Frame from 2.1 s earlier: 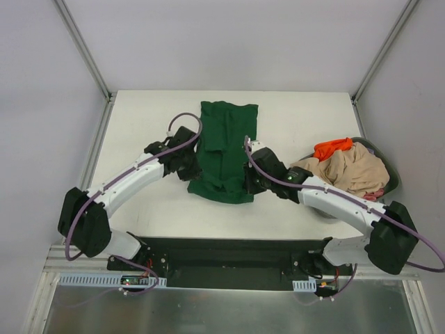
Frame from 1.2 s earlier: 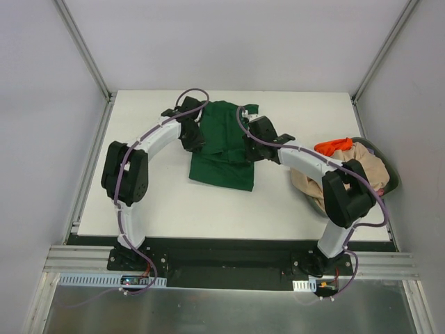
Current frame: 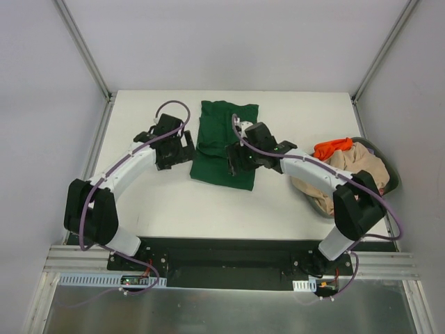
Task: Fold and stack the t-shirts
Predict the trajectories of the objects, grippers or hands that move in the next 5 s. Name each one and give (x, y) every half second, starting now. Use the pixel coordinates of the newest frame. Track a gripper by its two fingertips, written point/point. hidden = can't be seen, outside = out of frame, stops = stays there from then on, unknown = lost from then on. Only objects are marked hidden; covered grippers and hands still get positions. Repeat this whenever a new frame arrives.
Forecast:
dark green t-shirt: (225, 145) (225, 145) (225, 145) (225, 145) (225, 145) (224, 148) (223, 149) (224, 148) (224, 152) (219, 171) (210, 190)
robot's left gripper: (172, 166)/(195, 159) (166, 183)/(189, 176) (168, 183)/(191, 176) (189, 178)/(198, 175) (192, 179)/(196, 177) (185, 185)/(194, 181) (184, 188)/(194, 183) (191, 183)/(192, 183) (189, 185)/(190, 184) (173, 194)/(174, 194) (158, 194)/(158, 194)
robot's right gripper: (229, 170)/(247, 163) (215, 167)/(232, 161) (227, 132)/(245, 126) (222, 152)/(239, 145) (205, 137)/(220, 132) (225, 138)/(242, 129) (240, 199)/(253, 182) (237, 198)/(247, 183) (240, 197)/(242, 193) (223, 216)/(223, 216) (210, 232)/(210, 232)

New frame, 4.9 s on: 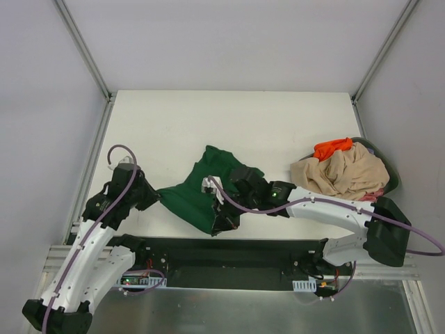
dark green t-shirt: (211, 189) (207, 195) (208, 193) (212, 187) (217, 183) (217, 182) (217, 182) (217, 183) (218, 187) stops
robot's left gripper: (159, 195)/(160, 194) (158, 190)/(158, 189) (173, 169)/(173, 168) (184, 154)/(185, 154) (195, 148)/(196, 148) (198, 150)/(203, 148) (191, 145)/(211, 136) (190, 185)/(210, 176) (197, 204)/(217, 194) (188, 173)/(209, 162) (188, 176)/(209, 167)
robot's right gripper: (211, 231)/(211, 231) (214, 224)/(214, 224) (234, 199)/(234, 199) (247, 182)/(247, 182) (252, 177)/(253, 177) (255, 178)/(259, 176) (242, 176)/(260, 170) (226, 191)/(241, 185) (235, 176)/(251, 170) (229, 193)/(241, 184) (229, 204)/(244, 198)

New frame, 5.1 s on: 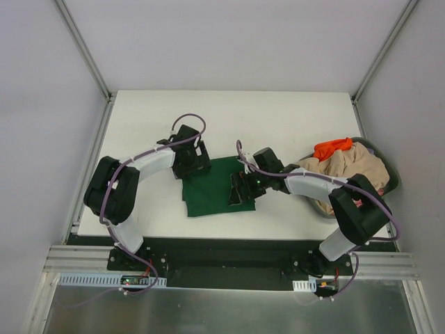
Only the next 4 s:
dark green t-shirt: (218, 187) (218, 187) (218, 187) (223, 183) (204, 167) (162, 155) (151, 151) (142, 152) (142, 151)
robot's left gripper: (188, 175)/(209, 167) (179, 174)/(201, 167) (175, 197)/(193, 189) (195, 187)/(197, 186) (173, 167)/(174, 167) (132, 152)/(133, 152) (120, 143)/(121, 143) (110, 144)/(114, 145) (111, 138)/(133, 140)
robot's right gripper: (230, 202)/(244, 197) (251, 189)/(270, 182) (259, 192)/(278, 186) (259, 192)/(279, 186) (264, 189)/(285, 184) (271, 187)/(294, 183) (275, 187)/(298, 183) stops

